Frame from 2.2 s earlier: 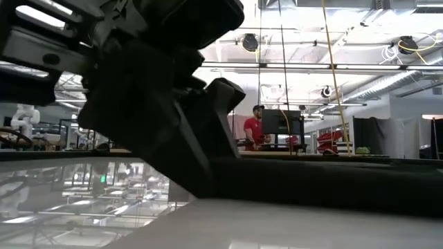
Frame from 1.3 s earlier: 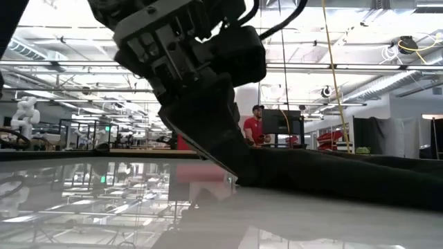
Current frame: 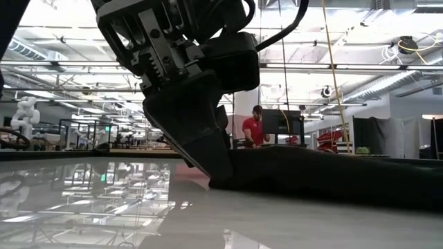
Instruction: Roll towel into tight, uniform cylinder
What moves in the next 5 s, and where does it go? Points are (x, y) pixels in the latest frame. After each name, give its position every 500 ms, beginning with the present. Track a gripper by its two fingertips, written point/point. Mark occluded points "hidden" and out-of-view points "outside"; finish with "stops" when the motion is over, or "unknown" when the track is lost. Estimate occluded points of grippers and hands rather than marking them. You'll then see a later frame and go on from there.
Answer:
robot's left gripper: (222, 182)/(222, 182) (223, 181)/(223, 181) (222, 181)/(222, 181) (220, 182)/(220, 182) (221, 181)/(221, 181) (218, 183)/(218, 183) (231, 163)/(231, 163) (229, 160)/(229, 160) (221, 167)/(221, 167) (212, 173)/(212, 173) (212, 173)/(212, 173)

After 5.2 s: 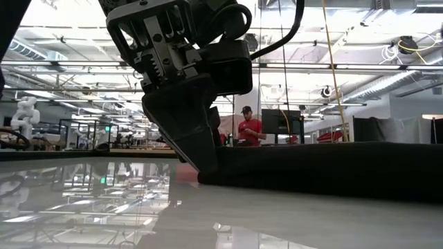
black towel: (330, 169) (330, 170) (330, 174) (324, 170) (308, 160) (318, 169) (318, 170) (318, 171) (328, 174) (323, 174) (321, 174)
robot's left gripper: (211, 173)/(211, 173) (214, 172)/(214, 172) (213, 173)/(213, 173) (195, 163)/(195, 163) (153, 156)/(153, 156) (147, 189)/(145, 187) (155, 187)/(117, 148) (201, 116)/(144, 118) (219, 182)/(183, 201) (197, 200)/(196, 200) (199, 188)/(198, 188)

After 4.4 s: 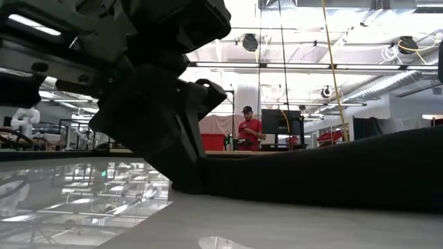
black towel: (324, 174) (321, 174) (319, 172) (315, 170) (306, 176) (299, 181) (300, 176) (300, 172) (292, 170) (285, 168) (289, 168)
robot's left gripper: (199, 198)/(197, 199) (195, 193)/(194, 192) (208, 177)/(208, 177) (200, 176)/(199, 176) (193, 170)/(193, 169) (136, 194)/(136, 193) (113, 206)/(113, 205) (129, 208)/(128, 208) (143, 161)/(121, 146) (184, 126)/(138, 125) (201, 128)/(156, 141)
robot's right gripper: outside outside outside outside outside outside outside outside outside outside (437, 200)/(439, 202)

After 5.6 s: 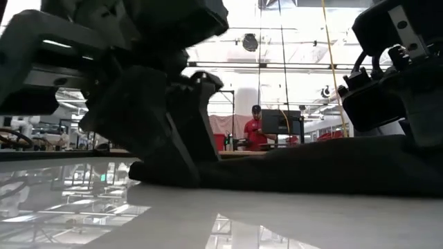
black towel: (296, 168) (294, 169) (292, 167) (289, 167) (286, 167) (280, 167) (290, 168) (297, 167) (306, 151) (312, 153) (312, 165)
robot's left gripper: (216, 173)/(192, 187) (194, 210)/(191, 211) (196, 195)/(194, 194) (198, 175)/(196, 174) (190, 167)/(189, 165) (184, 160)/(183, 157) (195, 143)/(172, 110) (184, 115)/(135, 104) (209, 135)/(176, 147) (269, 108)/(257, 104) (256, 179)/(247, 178)
robot's right gripper: (439, 187)/(441, 190) (398, 114)/(405, 154) outside/(408, 56) outside/(430, 92) outside/(404, 172) (429, 214)/(408, 207) outside outside outside outside outside

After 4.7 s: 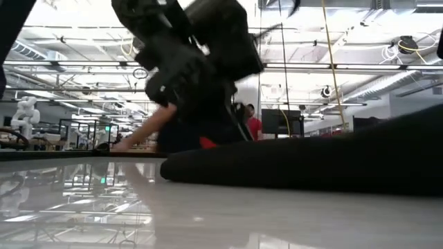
black towel: (313, 160) (311, 169) (308, 169) (310, 171) (312, 172) (312, 165) (310, 152) (308, 157) (300, 158) (291, 159) (295, 163)
robot's left gripper: (261, 159)/(252, 156) (235, 190)/(227, 190) (243, 155)/(237, 149) (227, 99)/(186, 95) (228, 142)/(186, 155) (212, 182)/(210, 183) (196, 154)/(194, 152) (196, 170)/(195, 168) (184, 150)/(183, 147) (176, 162)/(174, 155) (220, 140)/(206, 105)

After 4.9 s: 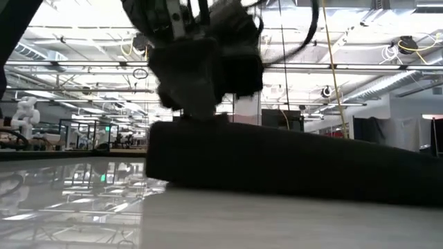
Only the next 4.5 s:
black towel: (291, 163) (311, 164) (325, 160) (335, 152) (329, 148) (313, 147) (301, 152) (305, 161) stops
robot's left gripper: (213, 154)/(203, 115) (235, 109)/(204, 98) (245, 120)/(218, 125) (251, 138)/(214, 154) (253, 165)/(241, 172) (193, 157)/(191, 156) (172, 162)/(170, 160) (204, 166)/(203, 164) (224, 155)/(224, 153) (227, 170)/(228, 167)
robot's right gripper: outside outside outside outside outside outside outside (396, 194)/(391, 191) (347, 175)/(346, 173) (379, 88)/(362, 96)

